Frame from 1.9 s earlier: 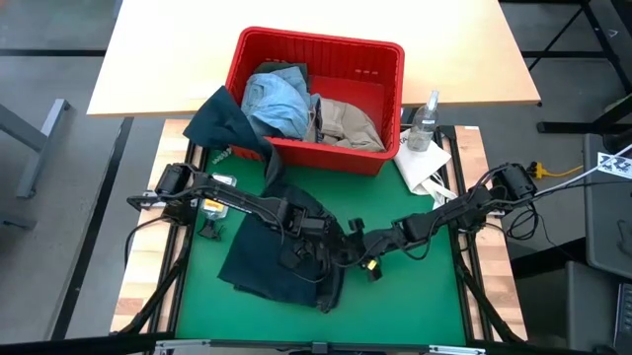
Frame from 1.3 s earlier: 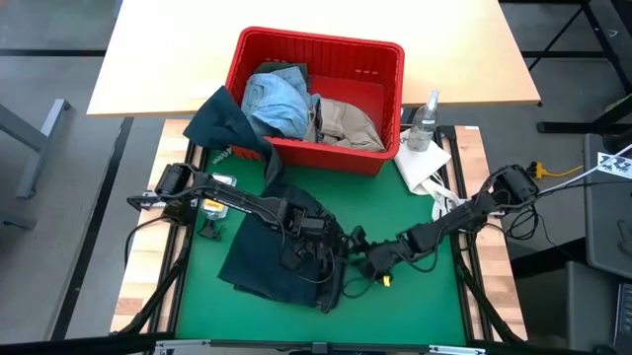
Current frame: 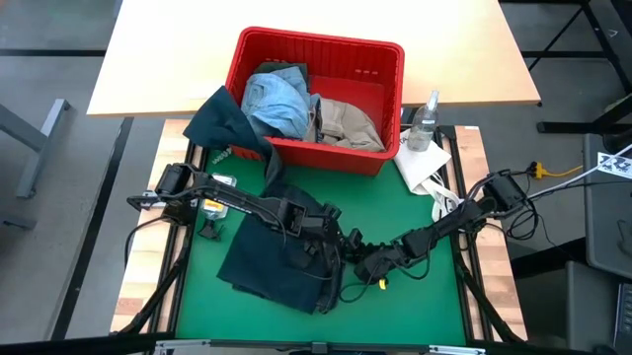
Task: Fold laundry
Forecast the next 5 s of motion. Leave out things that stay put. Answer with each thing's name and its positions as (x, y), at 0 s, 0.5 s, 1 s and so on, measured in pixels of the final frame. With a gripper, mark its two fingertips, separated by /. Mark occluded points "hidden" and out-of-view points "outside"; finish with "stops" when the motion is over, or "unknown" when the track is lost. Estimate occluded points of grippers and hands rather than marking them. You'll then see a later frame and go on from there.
dark blue jeans: (270, 221) (265, 219) (262, 217) (260, 215) (259, 213) (261, 212) (262, 212) (262, 211) (261, 209) (259, 207) (254, 205)
left gripper: (330, 263)/(326, 265) (322, 269)/(318, 270) (314, 272)/(310, 273) (306, 273)/(302, 274) (303, 272)/(299, 273) (307, 269)/(304, 270) (309, 268)/(305, 269) (308, 267)/(304, 268) (302, 263)/(298, 265) (291, 259)/(287, 261) (277, 248)/(273, 250)
right gripper: (338, 258)/(340, 263) (329, 251)/(330, 256) (319, 248)/(320, 253) (310, 248)/(311, 253) (305, 248)/(306, 253) (304, 249)/(305, 254) (305, 249)/(306, 254) (304, 248)/(305, 253) (302, 243)/(304, 251) (308, 234)/(311, 248) (315, 244)/(320, 258)

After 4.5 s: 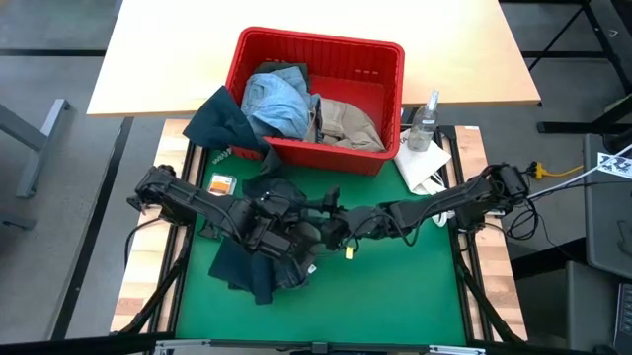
left gripper: (291, 259)/(287, 261) (277, 248)/(273, 250) (272, 246)/(268, 248) (270, 245)/(266, 247) (270, 245)/(266, 247) (270, 245)/(266, 247) (270, 245)/(266, 247) (275, 247)/(271, 249) (280, 254)/(276, 256) (285, 259)/(281, 261) (285, 263)/(281, 265)
right gripper: (308, 234)/(311, 248) (315, 244)/(320, 258) (305, 248)/(312, 262) (294, 251)/(301, 264) (291, 253)/(295, 261) (296, 242)/(298, 248) (297, 228)/(299, 233) (297, 211)/(298, 216) (300, 210)/(301, 214) (305, 212)/(307, 217) (308, 210)/(310, 219)

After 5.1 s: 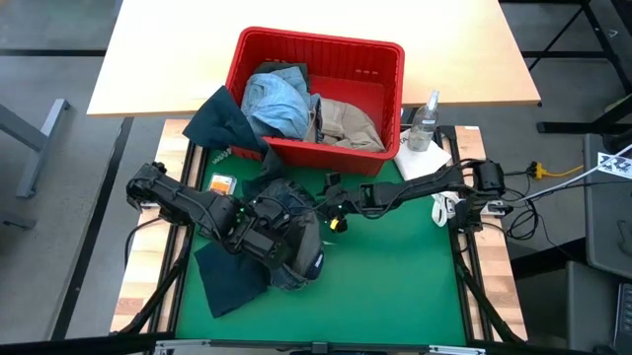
dark blue jeans: (255, 212) (255, 214) (255, 216) (255, 217) (255, 218) (255, 218) (256, 218) (274, 229) (284, 225) stops
left gripper: (285, 264)/(281, 266) (291, 265)/(287, 267) (296, 266)/(292, 268) (298, 267)/(294, 269) (298, 269)/(294, 271) (298, 269)/(294, 271) (299, 268)/(295, 270) (308, 276)/(303, 277) (303, 279)/(297, 279) (290, 284)/(283, 283) (280, 290)/(271, 290)
right gripper: (308, 210)/(311, 219) (316, 208)/(319, 219) (324, 206)/(328, 220) (322, 207)/(326, 221) (313, 210)/(319, 222) (308, 214)/(313, 223) (316, 214)/(319, 219) (348, 213)/(350, 218) (357, 209)/(359, 214) (361, 207)/(364, 215) (358, 214)/(362, 222)

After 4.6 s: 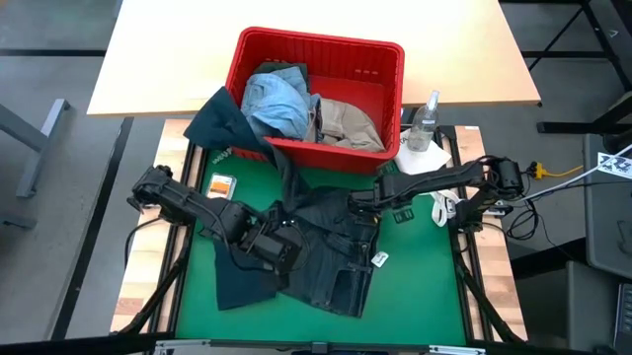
dark blue jeans: (286, 224) (286, 224) (287, 223) (292, 219) (293, 218) (292, 218) (291, 218) (291, 218) (292, 218) stops
left gripper: (287, 285)/(279, 284) (278, 291)/(268, 291) (271, 295)/(260, 296) (275, 290)/(265, 295) (262, 294)/(252, 298) (245, 285)/(234, 296) (227, 273)/(217, 293) (232, 271)/(223, 289) (233, 271)/(226, 285) (231, 274)/(228, 280) (252, 269)/(249, 273)
right gripper: (361, 207)/(364, 215) (358, 216)/(362, 224) (354, 220)/(359, 229) (355, 205)/(358, 211) stops

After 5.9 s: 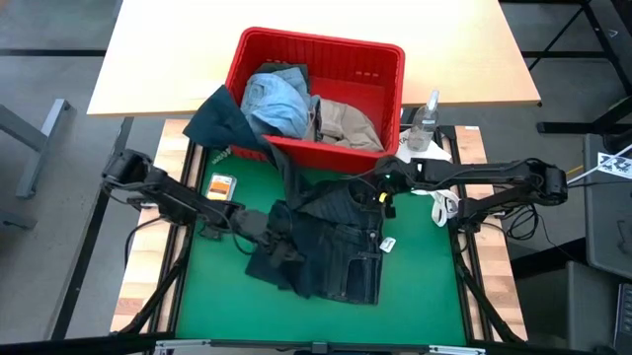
left gripper: (299, 256)/(296, 260) (329, 260)/(326, 264) (342, 256)/(335, 263) (333, 244)/(317, 254) (326, 242)/(309, 252) (320, 240)/(302, 249) (318, 239)/(299, 248) (318, 239)/(299, 248) (309, 240)/(290, 246) (298, 254)/(280, 257) (293, 262)/(279, 264)
right gripper: (358, 198)/(361, 204) (358, 198)/(361, 204) (359, 198)/(362, 204) (360, 198)/(363, 205) (364, 198)/(367, 209) (367, 198)/(370, 212) (360, 180)/(362, 196) (362, 161)/(363, 177) (375, 167)/(376, 183) (365, 219)/(371, 234) (361, 238)/(369, 250)

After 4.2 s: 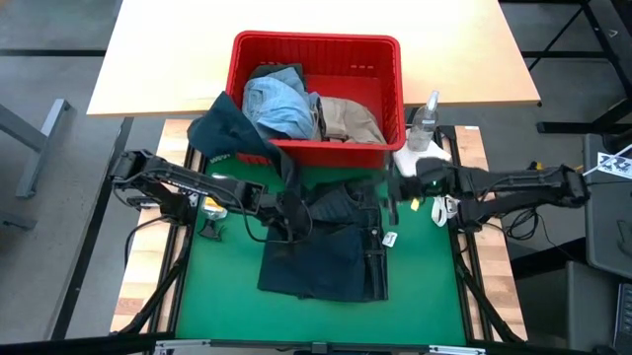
dark blue jeans: (306, 212) (306, 211) (310, 209) (313, 208) (313, 209) (313, 209) (316, 212) (321, 216) (325, 219) (330, 222) (331, 223)
left gripper: (302, 243)/(283, 247) (295, 262)/(278, 264) (291, 261)/(279, 263) (288, 261)/(276, 262) (287, 276)/(276, 275) (292, 287)/(283, 289) (297, 293)/(292, 297) (300, 284)/(295, 287) (303, 264)/(295, 268) (305, 245)/(296, 249) (306, 237)/(297, 243)
right gripper: (375, 188)/(377, 205) (358, 240)/(367, 252) (363, 238)/(370, 248) (366, 235)/(373, 246) (373, 260)/(381, 271) (376, 284)/(383, 291) (379, 293)/(384, 297) (380, 277)/(384, 283) (378, 249)/(383, 258) (376, 221)/(381, 233) (367, 209)/(373, 222)

